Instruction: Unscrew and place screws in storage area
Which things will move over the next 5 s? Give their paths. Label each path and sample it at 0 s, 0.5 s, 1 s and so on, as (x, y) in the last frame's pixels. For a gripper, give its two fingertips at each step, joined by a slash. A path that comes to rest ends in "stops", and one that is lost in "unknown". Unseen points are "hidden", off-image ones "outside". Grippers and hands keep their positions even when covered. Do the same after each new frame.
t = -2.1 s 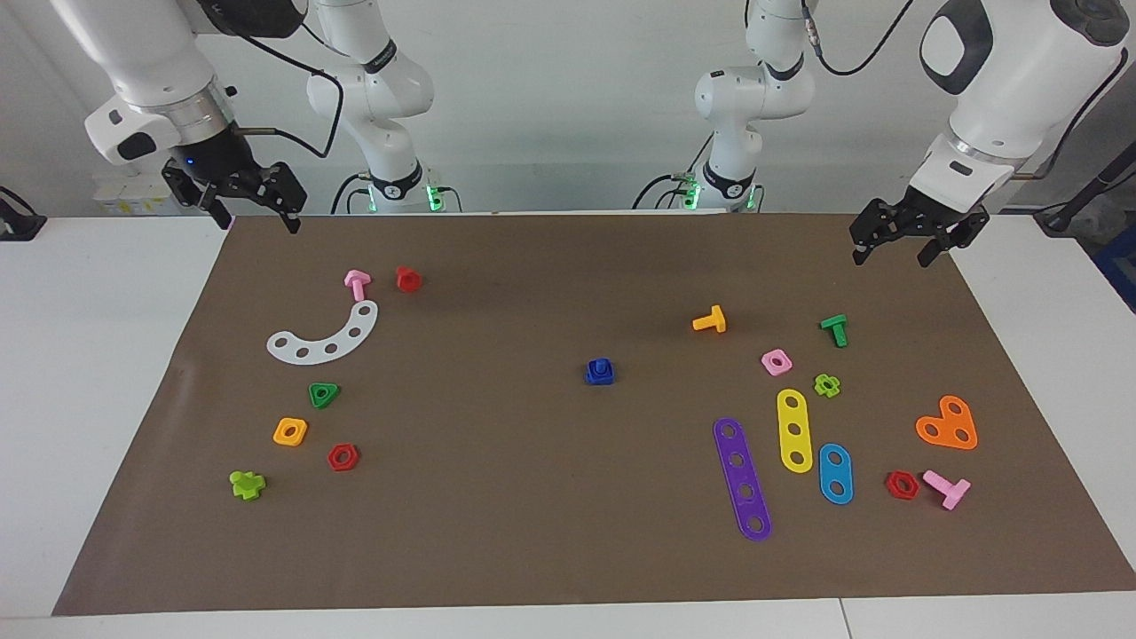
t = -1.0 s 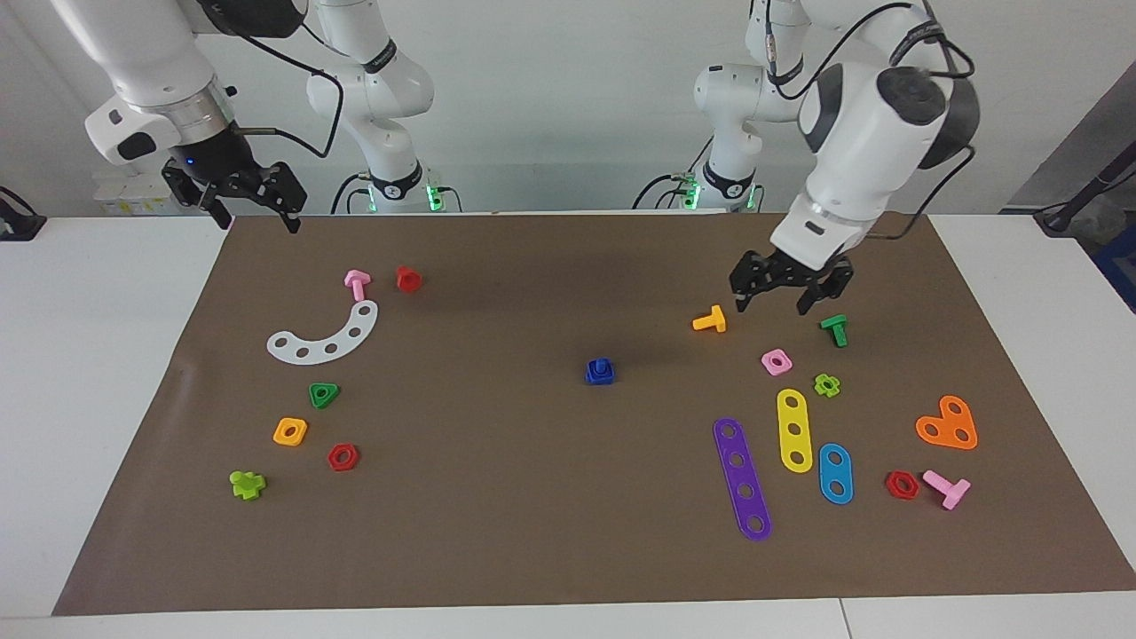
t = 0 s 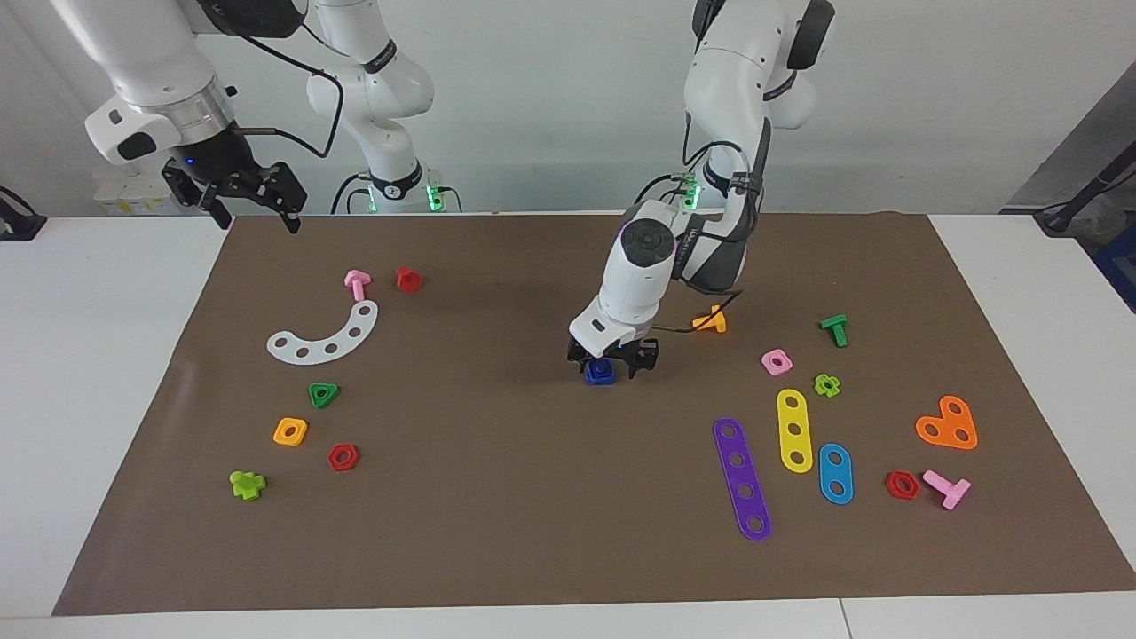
blue square nut: (600, 369) (600, 369) (599, 368) (600, 366) (635, 375) (697, 394) (729, 389) stops
robot's left gripper: (583, 370)/(629, 375) (576, 365)/(617, 370) (581, 365)/(611, 369) (587, 365)/(611, 368) (599, 360)/(624, 362) (682, 386)/(708, 388) (721, 380)/(750, 387) (747, 380)/(798, 389) (884, 320)/(942, 319) (900, 249)/(963, 247) (888, 247)/(949, 248)

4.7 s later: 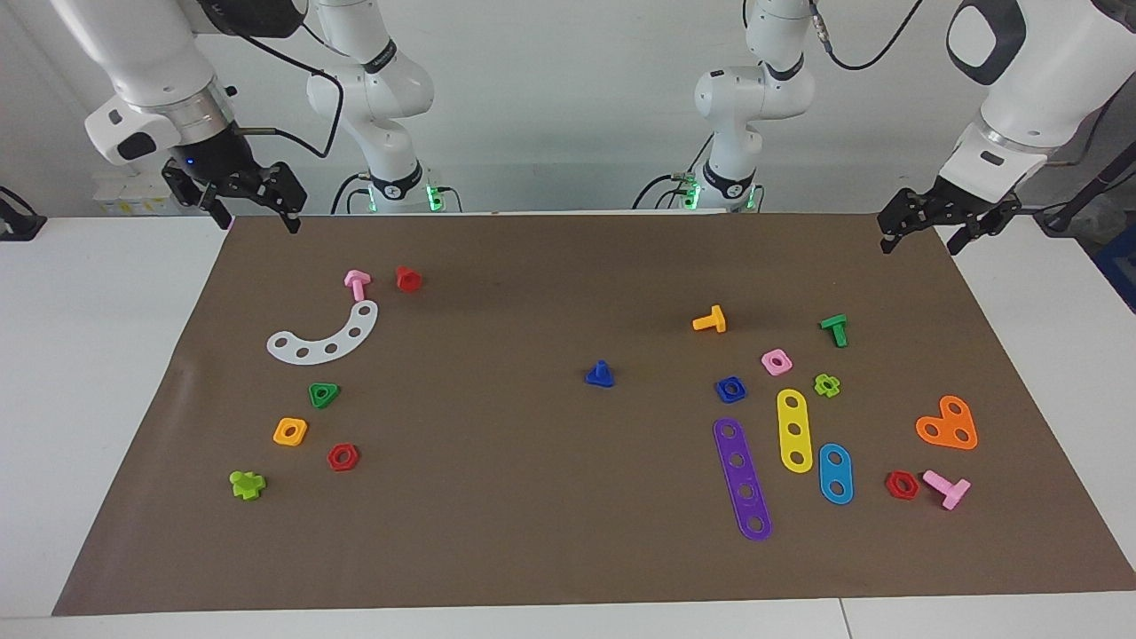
blue screw: (600, 375) (600, 375) (600, 375) (600, 375) (600, 375) (600, 375) (600, 375) (595, 378) (486, 378) (379, 384) (357, 393)
robot's right gripper: (227, 223)/(291, 227) (233, 227)/(297, 230) (380, 267)/(442, 266) (550, 337)/(604, 334) (587, 369)/(626, 365) (587, 371)/(612, 369) (589, 374)/(614, 372) (596, 375)/(606, 374) (480, 377)/(491, 376) (350, 385)/(361, 384) (348, 390)/(359, 389)

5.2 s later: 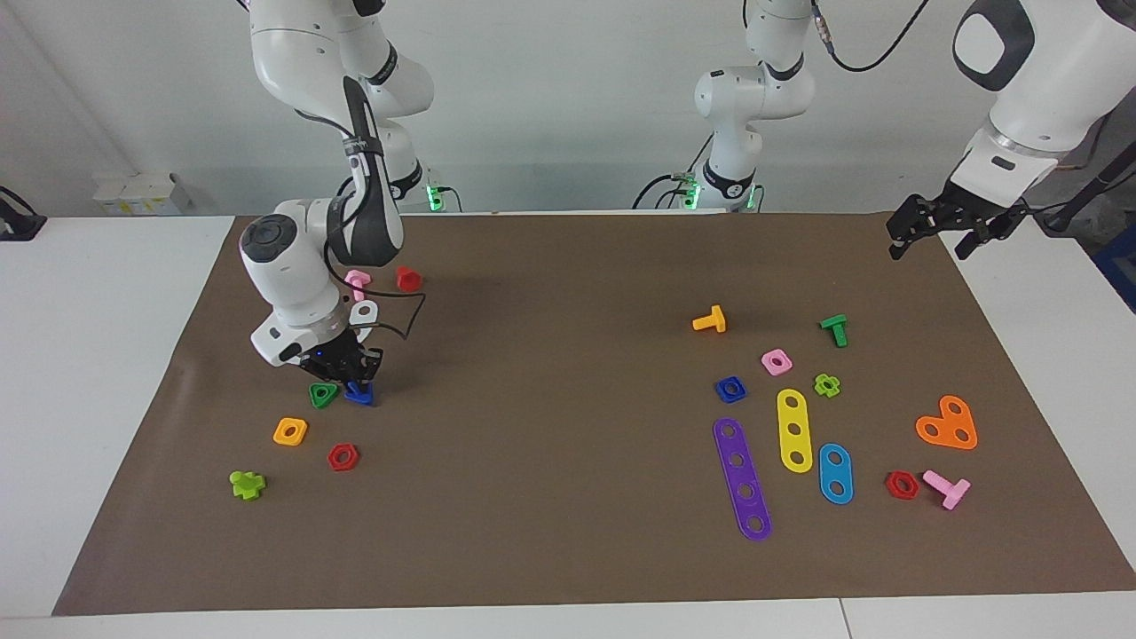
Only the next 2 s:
robot's right gripper: (352, 390)/(362, 390) (333, 394)/(368, 393) (252, 303)/(314, 303) (218, 227)/(280, 233) (205, 221)/(267, 228)

